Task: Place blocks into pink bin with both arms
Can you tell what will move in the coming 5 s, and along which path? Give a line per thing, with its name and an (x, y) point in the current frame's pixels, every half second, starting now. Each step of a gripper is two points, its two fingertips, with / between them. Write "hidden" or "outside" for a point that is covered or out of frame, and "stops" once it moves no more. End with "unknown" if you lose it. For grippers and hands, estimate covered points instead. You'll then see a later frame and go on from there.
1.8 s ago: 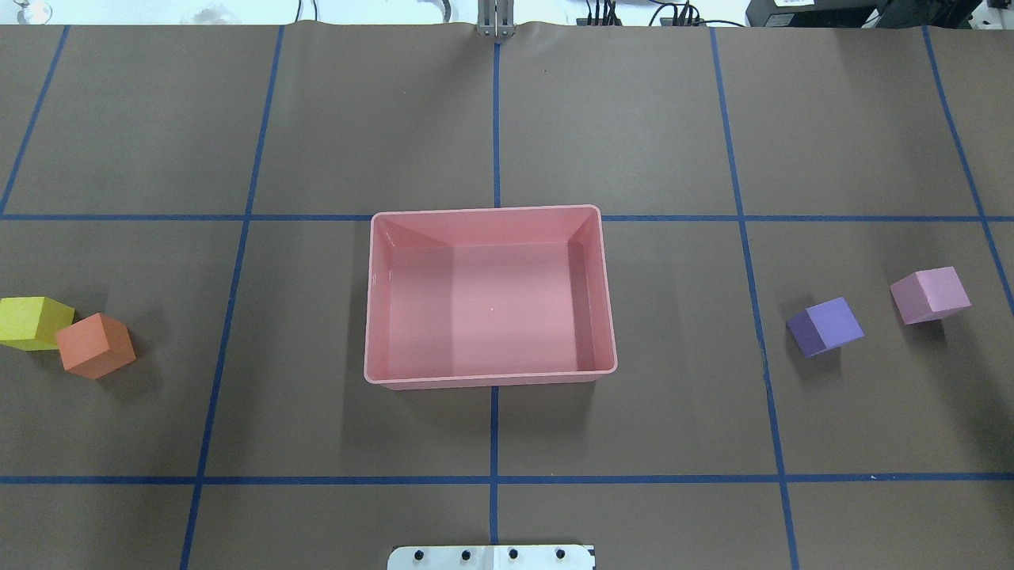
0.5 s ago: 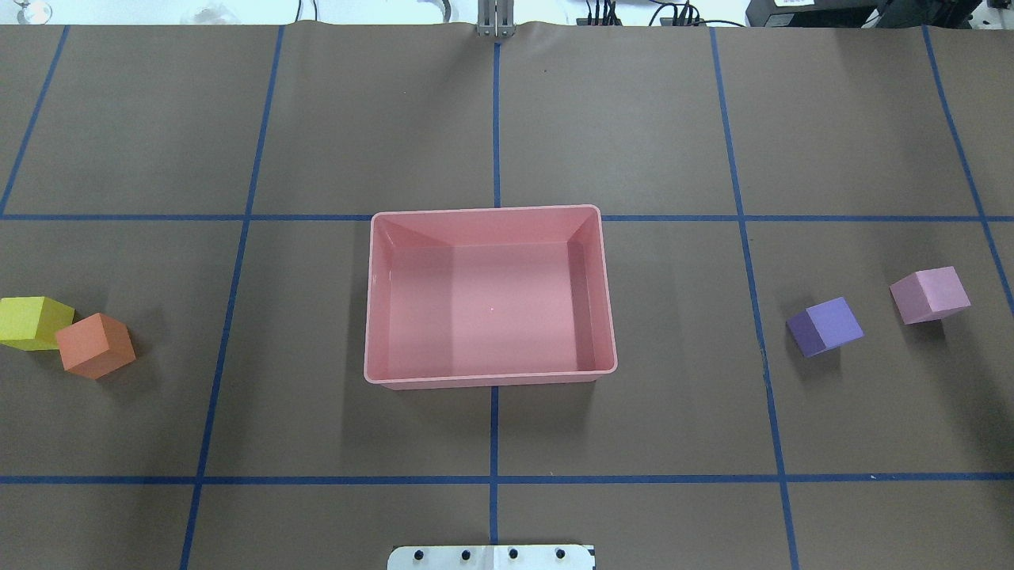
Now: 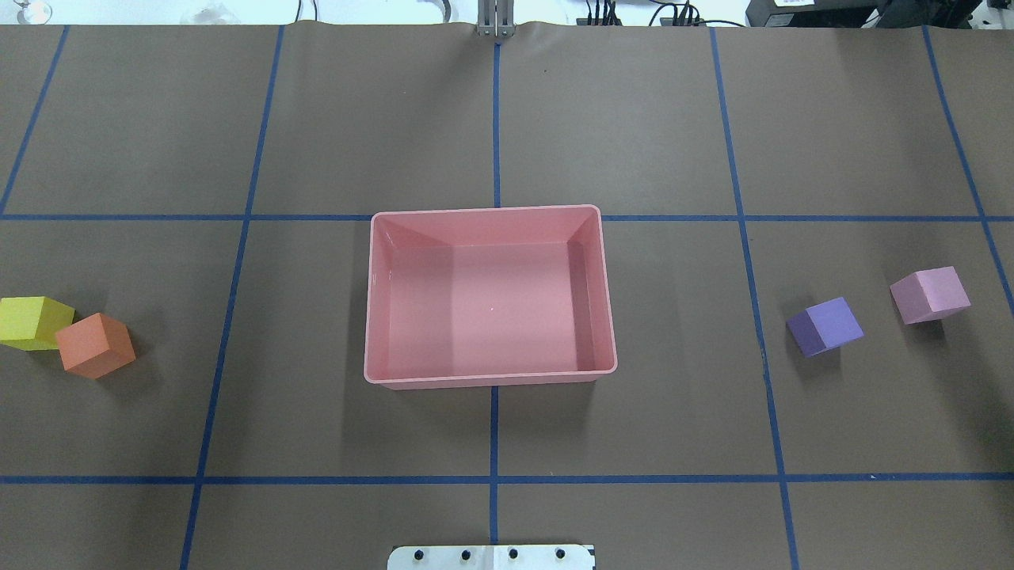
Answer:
pink block: (930, 295) (930, 295) (930, 295) (930, 295) (930, 295) (921, 287) (855, 211) (684, 219) (609, 266) (545, 312) (545, 312)
robot's left gripper: outside outside outside outside outside outside outside outside outside/(3, 293) outside/(34, 305) (7, 317)/(65, 309)
robot's right gripper: outside outside (974, 281)/outside (934, 294)/(989, 288) (915, 300)/(968, 290) (907, 293)/(942, 286) (842, 210)/(880, 209) (672, 203)/(712, 210) (554, 280)/(594, 288) (528, 302)/(565, 310) (526, 302)/(566, 310)

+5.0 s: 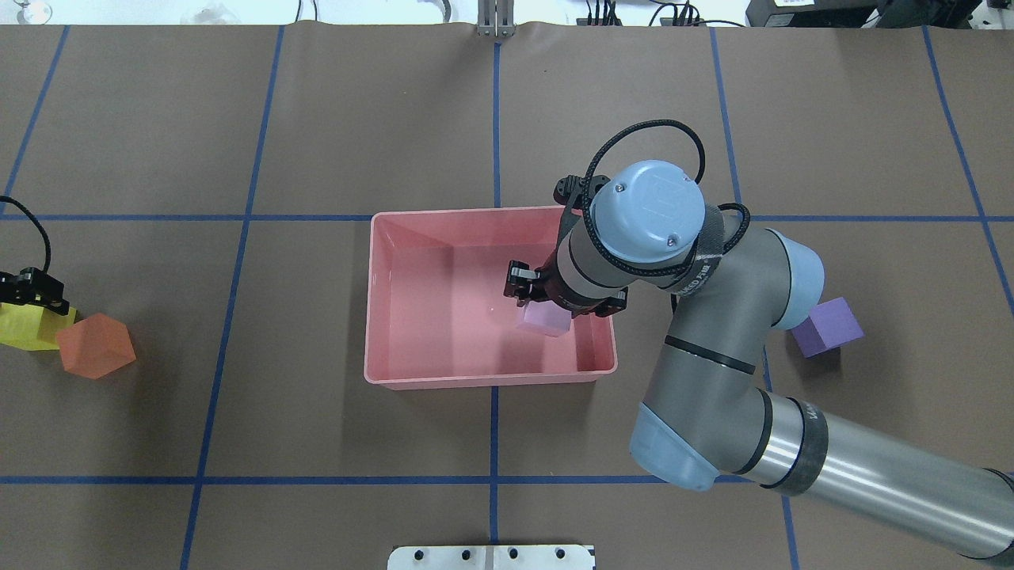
yellow block: (35, 323) (52, 319) (193, 260) (319, 220) (376, 244) (433, 267) (458, 277) stops
purple block: (824, 326) hidden hidden (824, 326) (824, 326) (824, 326) (829, 331) (836, 334) (832, 316) (729, 252) (604, 270)
orange block: (95, 345) (110, 348) (122, 348) (132, 348) stops
robot's left gripper: (8, 318)/(66, 309) (39, 313)/(74, 308) (128, 201)/(164, 183) (343, 238)/(378, 216) (429, 272)/(462, 251) (436, 286)/(475, 263) (433, 289)/(481, 262) (434, 291)/(482, 264) (434, 280)/(483, 252) (309, 258)/(363, 234) (111, 327)/(171, 322)
robot's right gripper: (524, 301)/(567, 310) (558, 243)/(625, 263) (676, 237)/(743, 252) (764, 260)/(832, 263) (805, 276)/(870, 274) (783, 304)/(842, 297) (800, 329)/(856, 311) (812, 329)/(862, 311) (814, 316)/(850, 304) (723, 235)/(764, 231) (547, 243)/(591, 250)

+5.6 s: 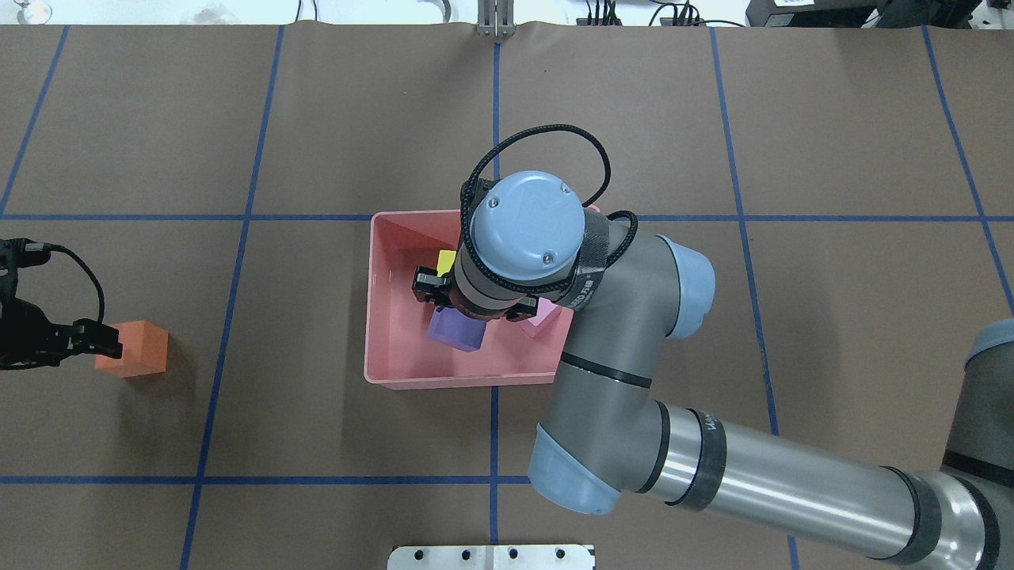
purple block: (458, 325) (430, 331) (406, 337) stops
orange block: (132, 348) (141, 347) (157, 344) (252, 304) (382, 254) (477, 297) (491, 323) (504, 348) stops
robot's left gripper: (63, 358)/(121, 351) (116, 343)/(170, 331) (132, 336)/(174, 327) (235, 295)/(273, 280) (364, 246)/(404, 223) (452, 294)/(488, 275) (427, 307)/(487, 276) (266, 283)/(337, 258) (2, 248)/(81, 245) outside outside
robot's right gripper: (444, 304)/(486, 313) (426, 308)/(491, 322) (469, 297)/(534, 313) (601, 257)/(667, 273) (662, 271)/(728, 280) (669, 270)/(735, 279) (679, 259)/(746, 269) (781, 222)/(849, 228) (982, 212)/outside outside outside

